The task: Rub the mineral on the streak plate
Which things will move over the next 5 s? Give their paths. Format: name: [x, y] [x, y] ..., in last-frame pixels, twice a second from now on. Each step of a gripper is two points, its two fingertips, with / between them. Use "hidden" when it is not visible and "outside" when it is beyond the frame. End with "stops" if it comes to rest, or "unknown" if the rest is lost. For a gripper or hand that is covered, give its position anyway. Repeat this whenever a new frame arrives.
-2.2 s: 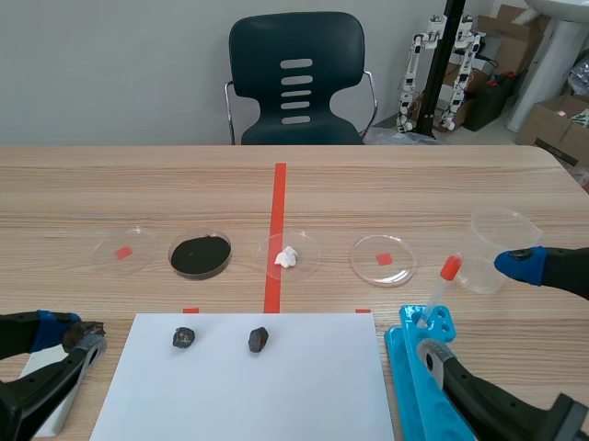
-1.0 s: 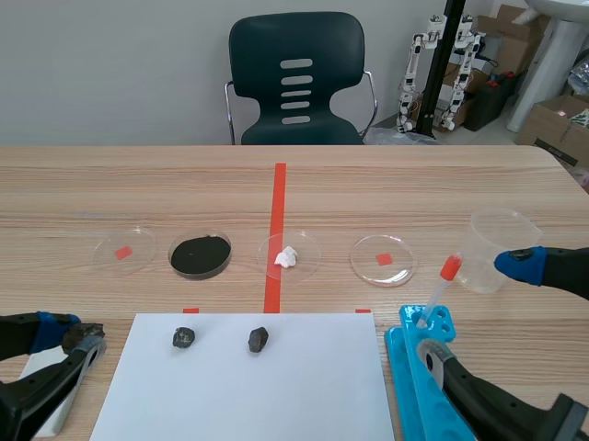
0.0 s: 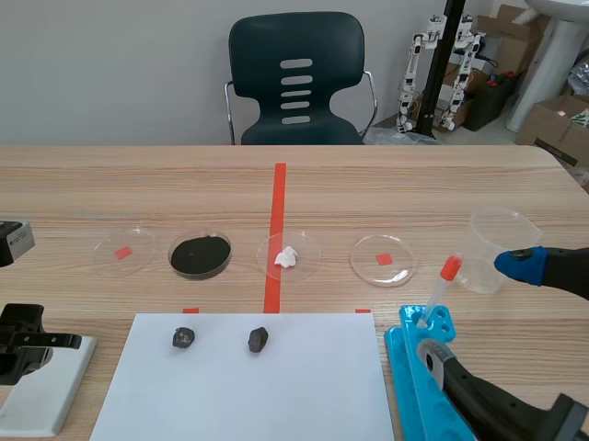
robot's left gripper: [26, 355]/[39, 354] [34, 347]/[46, 346] [45, 347]/[56, 346] [53, 347]/[64, 346] [50, 349]/[61, 348] [52, 351]/[63, 349] [72, 348]/[82, 346] [38, 351]/[50, 350] [75, 347]/[85, 346] [28, 351]/[40, 351] [43, 352]/[54, 351]

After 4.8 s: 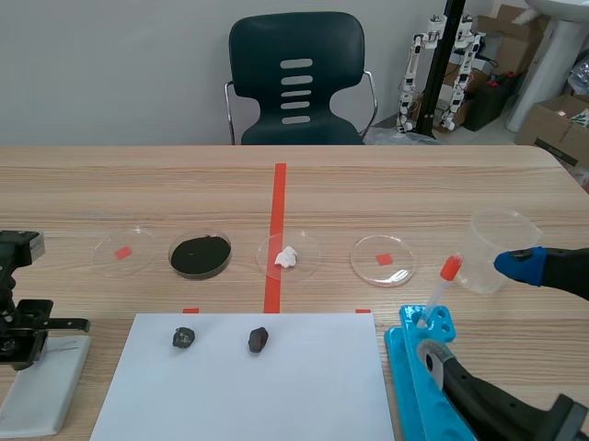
dark brown mineral: hidden hidden hidden hidden hidden hidden hidden [118, 240] [126, 277] [124, 298] [123, 303]
robot's left gripper: [24, 353]/[36, 352] [65, 346]/[76, 345] [21, 352]/[34, 351] [64, 348]/[75, 347] [61, 348]/[72, 347] [49, 336]/[60, 336] [84, 240]/[95, 241] [113, 237]/[124, 241] [119, 281]/[130, 288] [117, 298]/[128, 305] [117, 300]/[128, 307]

